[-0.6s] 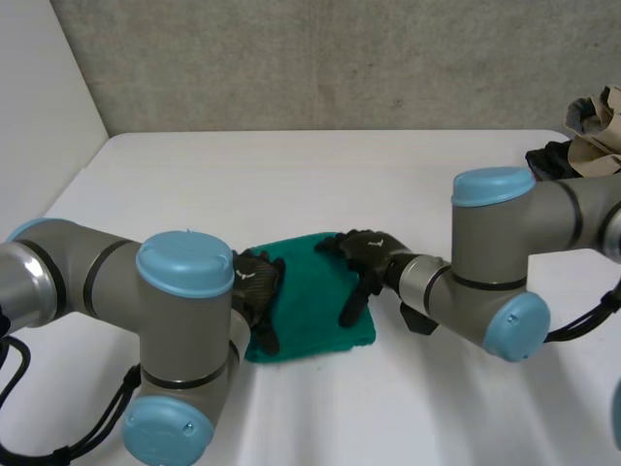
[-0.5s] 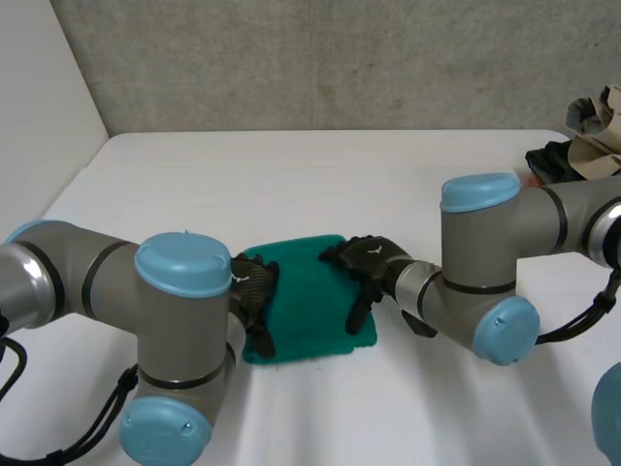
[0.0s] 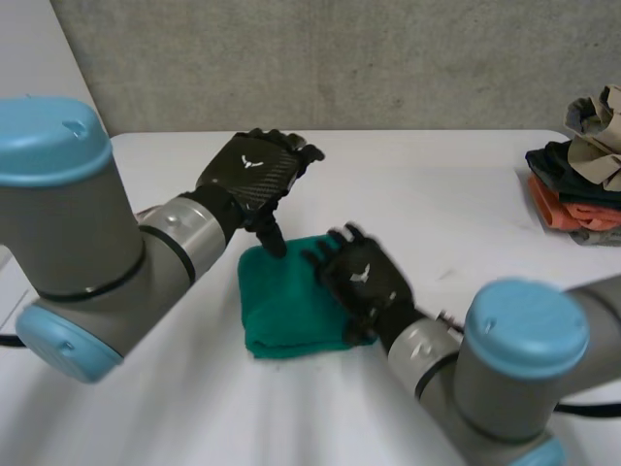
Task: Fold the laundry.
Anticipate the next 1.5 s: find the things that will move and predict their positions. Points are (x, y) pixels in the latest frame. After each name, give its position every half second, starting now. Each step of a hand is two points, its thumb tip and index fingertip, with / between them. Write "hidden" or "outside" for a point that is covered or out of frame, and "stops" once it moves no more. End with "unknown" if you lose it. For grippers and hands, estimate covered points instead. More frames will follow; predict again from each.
teal green towel: (305, 296) (300, 288) (389, 154) (539, 88)
left black robot hand: (279, 254)/(321, 156) (286, 261)/(332, 166) (294, 238)/(344, 133) (314, 231)/(369, 117)
right black robot hand: (349, 340)/(305, 254) (331, 331)/(294, 270) (418, 174)/(386, 125) outside

